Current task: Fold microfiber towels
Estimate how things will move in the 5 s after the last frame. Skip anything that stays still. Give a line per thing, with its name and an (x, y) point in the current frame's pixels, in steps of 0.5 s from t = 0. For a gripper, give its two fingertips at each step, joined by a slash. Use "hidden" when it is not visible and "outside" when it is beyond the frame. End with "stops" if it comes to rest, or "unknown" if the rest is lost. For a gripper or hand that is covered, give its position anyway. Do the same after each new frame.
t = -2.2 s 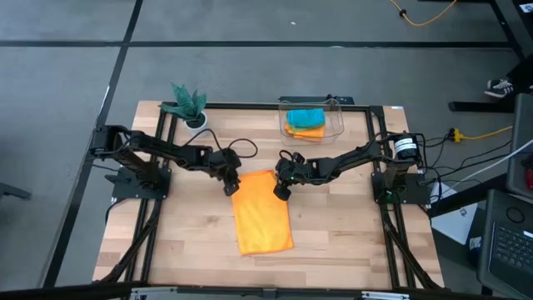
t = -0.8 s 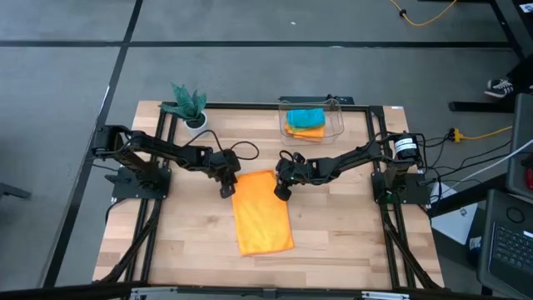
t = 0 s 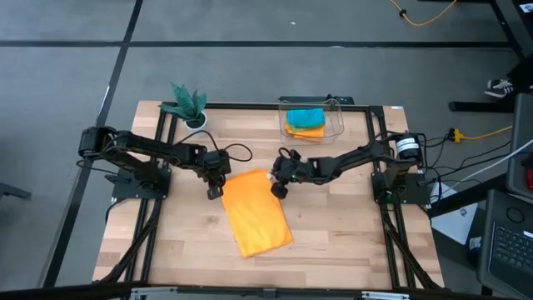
orange microfiber towel: (257, 213) (257, 213) (249, 211) (247, 210) (247, 210) (247, 210) (247, 210) (247, 210) (250, 212) (256, 213) (257, 226)
robot's left gripper: (224, 184)/(224, 184) (224, 187)/(224, 187) (213, 188)/(213, 188) (212, 183)/(212, 185) (224, 201)/(224, 206) (242, 240)/(241, 248) (249, 251)/(247, 263) (246, 248)/(244, 260) (242, 245)/(240, 253) (242, 249)/(242, 249) (243, 266)/(243, 266)
robot's right gripper: (271, 174)/(272, 172) (273, 169)/(276, 163) (273, 171)/(276, 165) (272, 176)/(275, 170) (275, 201)/(275, 194) (280, 232)/(277, 224) (279, 242)/(275, 229) (280, 241)/(275, 226) (278, 237)/(277, 228) (282, 243)/(282, 243) (283, 256)/(283, 255)

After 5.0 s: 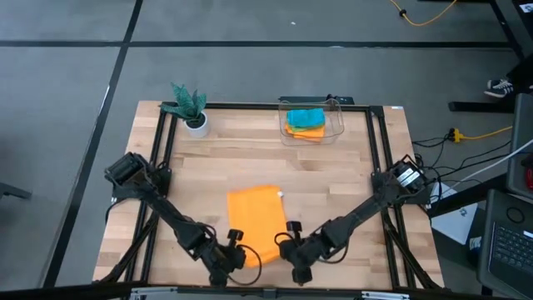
orange microfiber towel: (257, 226) (254, 232) (252, 222) (252, 219) (252, 216) (252, 214) (252, 214) (253, 212) stops
robot's left gripper: (243, 266)/(243, 266) (238, 265)/(238, 265) (234, 232)/(234, 232) (231, 219)/(231, 219) (234, 206)/(234, 212) (227, 192)/(227, 200) (213, 198)/(215, 206) (211, 206)/(214, 214) (222, 215)/(225, 223) (233, 220)/(235, 226) (232, 219)/(234, 226)
robot's right gripper: (283, 256)/(283, 255) (279, 251)/(279, 251) (271, 219)/(271, 219) (267, 206)/(267, 206) (266, 205)/(267, 198) (264, 198)/(266, 191) (252, 217)/(253, 209) (239, 215)/(240, 207) (236, 205)/(238, 197) (234, 202)/(237, 194) (239, 195)/(242, 188)

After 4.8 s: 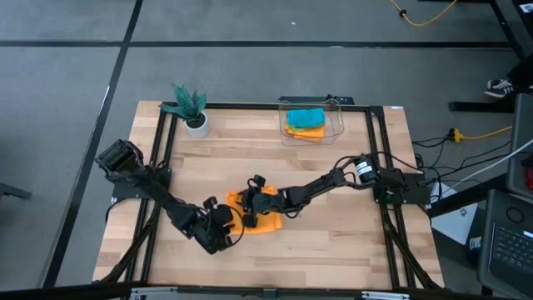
robot's left gripper: (232, 218)/(235, 225) (231, 220)/(233, 226) (231, 219)/(233, 226) (231, 202)/(233, 209) (228, 180)/(231, 187) (237, 181)/(239, 188) (231, 194)/(233, 201) (228, 207)/(231, 213) (231, 223)/(233, 230) (231, 204)/(232, 211) (214, 192)/(215, 199)
robot's right gripper: (235, 201)/(237, 194) (239, 189)/(241, 182) (239, 187)/(241, 180) (258, 182)/(260, 177) (257, 213)/(258, 207) (258, 222)/(259, 216) (258, 218)/(261, 212) (263, 209)/(264, 203) (266, 208)/(264, 203) (288, 213)/(287, 207) (295, 224)/(295, 218)

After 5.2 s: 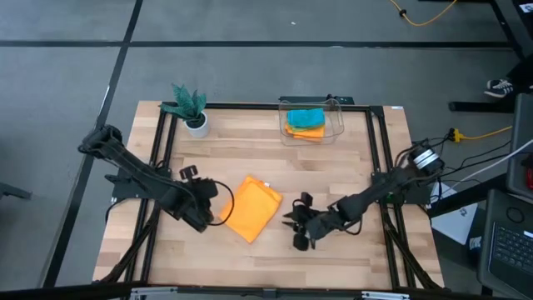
robot's left gripper: (208, 187)/(211, 194) (227, 215)/(226, 221) (239, 201)/(239, 208) (239, 219)/(239, 225) (242, 232)/(242, 239) (244, 231)/(244, 238) (248, 240)/(247, 248) (247, 239)/(245, 251) (247, 237)/(246, 250) (248, 233)/(247, 244) (247, 236)/(246, 240)
robot's right gripper: (283, 224)/(284, 218) (261, 222)/(263, 216) (258, 210)/(261, 205) (256, 209)/(256, 204) (257, 204)/(257, 199) (270, 229)/(268, 223) (270, 237)/(268, 230) (272, 244)/(268, 229) (272, 241)/(269, 225) (276, 238)/(272, 222) (277, 239)/(275, 227)

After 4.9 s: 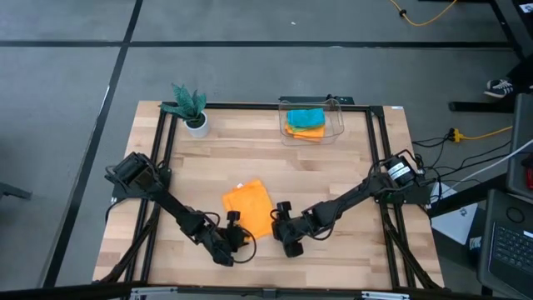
orange microfiber towel: (251, 211) (257, 213) (254, 225) (250, 232) (246, 240) (248, 238) (261, 242) (257, 239) (251, 231) (248, 222) (248, 218)
robot's left gripper: (247, 235)/(246, 241) (246, 237)/(246, 237) (243, 250)/(243, 250) (244, 274)/(244, 274) (243, 264)/(243, 265) (243, 255)/(243, 255) (253, 248)/(253, 248) (243, 253)/(243, 253) (238, 236)/(238, 236) (237, 226)/(237, 226) (237, 231)/(237, 231)
robot's right gripper: (277, 239)/(274, 226) (277, 239)/(277, 236) (275, 248)/(275, 248) (274, 261)/(274, 261) (265, 241)/(265, 241) (272, 239)/(272, 239) (280, 268)/(280, 267) (275, 253)/(275, 253) (267, 234)/(268, 234) (263, 225)/(263, 225) (265, 239)/(265, 239)

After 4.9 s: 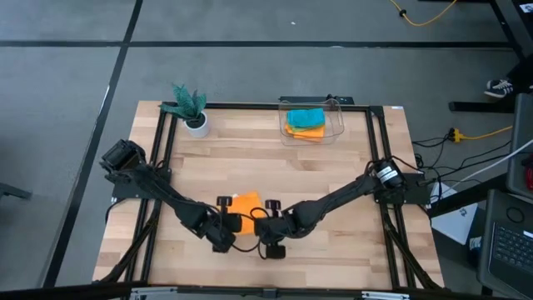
orange microfiber towel: (247, 215) (248, 231) (247, 244) (236, 243) (233, 243) (231, 243) (228, 241) (226, 240) stops
robot's left gripper: (234, 223)/(234, 223) (241, 267)/(241, 267) (233, 252)/(233, 252) (225, 248)/(225, 248) (223, 248)/(223, 248) (230, 259)/(229, 266) (239, 266)/(238, 272) (234, 256)/(234, 263) (233, 257)/(233, 263) (233, 257)/(233, 263) (230, 252)/(230, 259)
robot's right gripper: (262, 232)/(262, 232) (276, 272)/(276, 272) (259, 239)/(259, 239) (249, 232)/(249, 232) (249, 233)/(249, 232) (250, 232)/(250, 232) (245, 229)/(245, 229) (234, 231)/(234, 231) (229, 223)/(229, 223) (228, 223)/(228, 213) (242, 215)/(242, 201)

